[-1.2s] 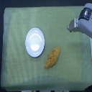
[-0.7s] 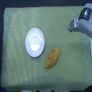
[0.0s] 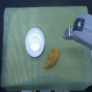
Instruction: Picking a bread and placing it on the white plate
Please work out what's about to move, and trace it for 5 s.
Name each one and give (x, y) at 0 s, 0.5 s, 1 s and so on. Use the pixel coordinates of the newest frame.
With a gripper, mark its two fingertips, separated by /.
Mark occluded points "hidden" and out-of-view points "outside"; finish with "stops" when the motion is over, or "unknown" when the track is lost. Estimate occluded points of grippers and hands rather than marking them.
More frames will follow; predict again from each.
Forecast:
golden brown bread: (52, 58) (52, 58) (52, 58) (52, 58) (52, 58) (51, 59) (50, 59) stops
grey robot gripper: (66, 39)/(77, 41) (60, 45)/(71, 46) (54, 50)/(66, 51) (52, 52)/(63, 53) (51, 51)/(62, 52) (49, 50)/(60, 51) (48, 50)/(58, 50) (48, 50)/(56, 50) (49, 51)/(54, 51) stops

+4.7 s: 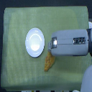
golden brown bread: (49, 60) (50, 59) (46, 50) (41, 42) (37, 40) (34, 40) (34, 39) (34, 39) (35, 38) stops
grey robot gripper: (49, 51)/(54, 51) (50, 50)/(55, 50) (45, 41)/(50, 41) (40, 31)/(46, 32) (36, 29)/(42, 30) (33, 29)/(38, 30) (32, 29)/(39, 30) (31, 28)/(40, 30) (30, 27)/(41, 29) (37, 29)/(49, 31) (47, 31)/(59, 33)

